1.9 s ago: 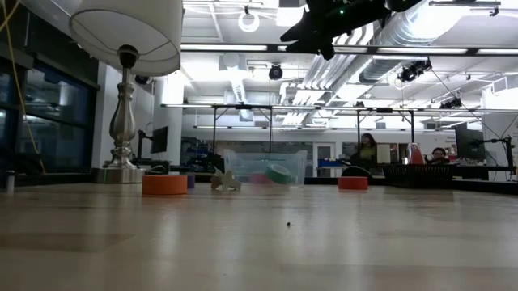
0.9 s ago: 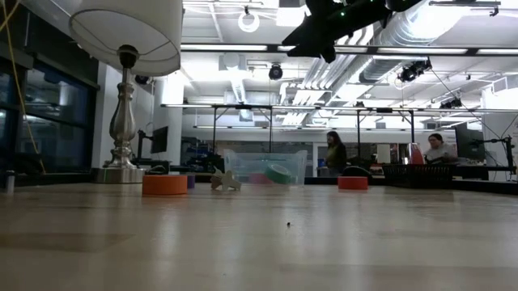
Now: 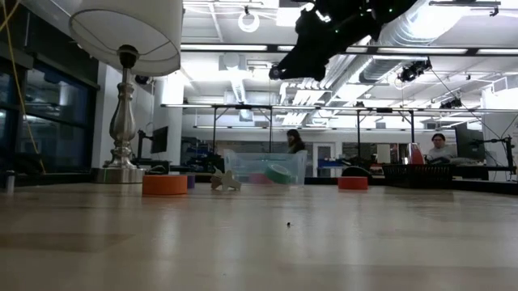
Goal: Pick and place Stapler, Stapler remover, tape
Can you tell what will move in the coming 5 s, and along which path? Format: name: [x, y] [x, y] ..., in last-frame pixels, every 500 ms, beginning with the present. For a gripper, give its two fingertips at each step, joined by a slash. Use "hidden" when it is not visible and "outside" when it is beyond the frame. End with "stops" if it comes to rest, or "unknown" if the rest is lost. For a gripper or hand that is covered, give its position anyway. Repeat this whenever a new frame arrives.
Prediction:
beige staple remover: [226, 180] [226, 180] [226, 180] [226, 180] [226, 180] [226, 180] [226, 180] [226, 180] [224, 180] [219, 181] [213, 180]
robot's left gripper: outside [57, 75]/[49, 79] [134, 62]/[139, 64] [172, 50]/[180, 48] [183, 62]/[189, 57] [162, 47]/[168, 39] [152, 48]/[157, 38] [150, 50]/[154, 40] stops
robot's right gripper: [279, 67]/[280, 76] [275, 73]/[277, 81] [276, 76]/[279, 85] [273, 80]/[276, 89] [262, 109]/[261, 114] [242, 147]/[241, 145] [234, 176]/[233, 171] [235, 182]/[233, 176] [232, 185]/[234, 183] [222, 187]/[224, 187] [218, 187]/[220, 188]

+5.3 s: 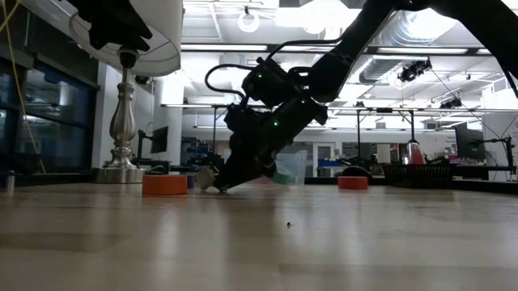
beige staple remover: [210, 179] [216, 148] [223, 112] [246, 71] [261, 19] hidden hidden hidden hidden hidden hidden
robot's left gripper: [150, 48]/[152, 38] [151, 47]/[153, 36] [165, 34]/[167, 22] [190, 26]/[193, 17] [209, 5]/outside outside outside outside outside outside outside
robot's right gripper: [218, 187]/[220, 189] [220, 161]/[222, 164] [230, 116]/[232, 120] [250, 75]/[251, 79] [268, 29]/[269, 33] outside outside outside outside stops

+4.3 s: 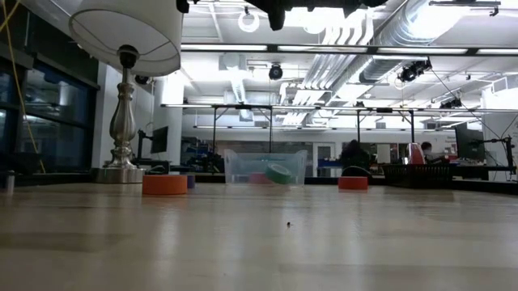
beige staple remover: hidden hidden hidden [223, 2] [176, 13] [106, 36] hidden hidden hidden hidden hidden
robot's left gripper: outside outside outside outside outside [141, 36]/[141, 25] outside outside outside outside outside
robot's right gripper: outside outside outside outside/[244, 12] [270, 39]/[277, 49] [287, 66]/[296, 74] stops

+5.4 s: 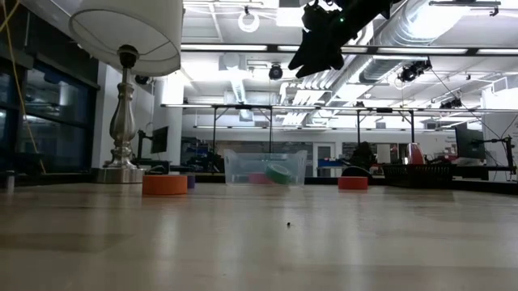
robot's left gripper: outside outside/[16, 67] [92, 110]/[117, 93] [142, 127]/[166, 112] [161, 143]/[185, 130] [164, 143]/[188, 132] [168, 153]/[192, 142] [168, 156]/[192, 145] [165, 165]/[188, 153] [154, 173]/[175, 161] [145, 178]/[165, 170]
robot's right gripper: [290, 69]/[297, 76] [290, 69]/[297, 76] [290, 69]/[297, 76] [291, 70]/[298, 78] [292, 71]/[299, 78] [293, 73]/[300, 80] [293, 73]/[300, 80] [294, 74]/[301, 80] [296, 76]/[303, 82] stops

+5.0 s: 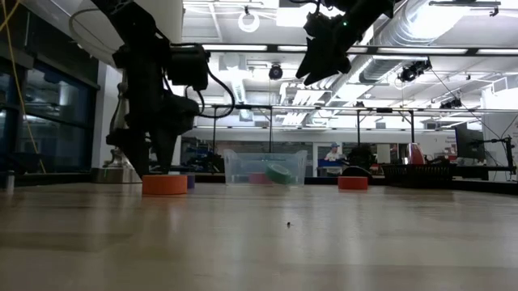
orange tape roll: [164, 184] [162, 184] [186, 163] [220, 132] [242, 127] [252, 137] [250, 149] [247, 162] [244, 172] stops
robot's left gripper: [145, 178]/[165, 170] [142, 188]/[157, 184] [149, 185]/[151, 184] [215, 139]/[218, 138] [232, 129]/[234, 128] [247, 137]/[249, 136] [244, 144]/[246, 144] [237, 147]/[243, 148] [231, 141]/[240, 141] [208, 133]/[214, 130] [178, 148]/[180, 145]

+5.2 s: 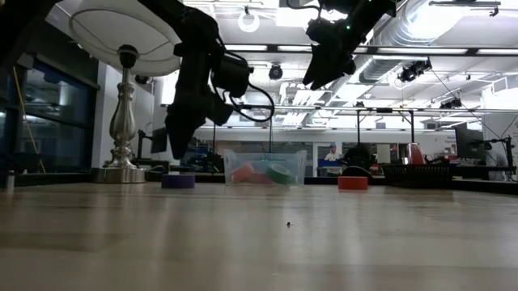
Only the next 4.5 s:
purple tape roll: [178, 181] [178, 181] [178, 181] [178, 181] [175, 180] [202, 156] [230, 138] [244, 133] [250, 146] [257, 155]
robot's left gripper: [176, 157]/[178, 156] [174, 172]/[177, 173] [179, 174]/[182, 174] [177, 182]/[180, 183] [176, 184]/[176, 184] [198, 162]/[199, 162] [249, 129]/[249, 129] [253, 130]/[255, 130] [255, 148]/[257, 147] [257, 147]/[262, 144]
robot's right gripper: [305, 84]/[312, 89] [304, 84]/[312, 89] [304, 84]/[312, 90] [304, 84]/[312, 90] [304, 84]/[312, 90] [305, 84]/[312, 90] [305, 85]/[313, 90] [308, 88]/[320, 91] [312, 90]/[324, 93] [313, 91]/[325, 94]

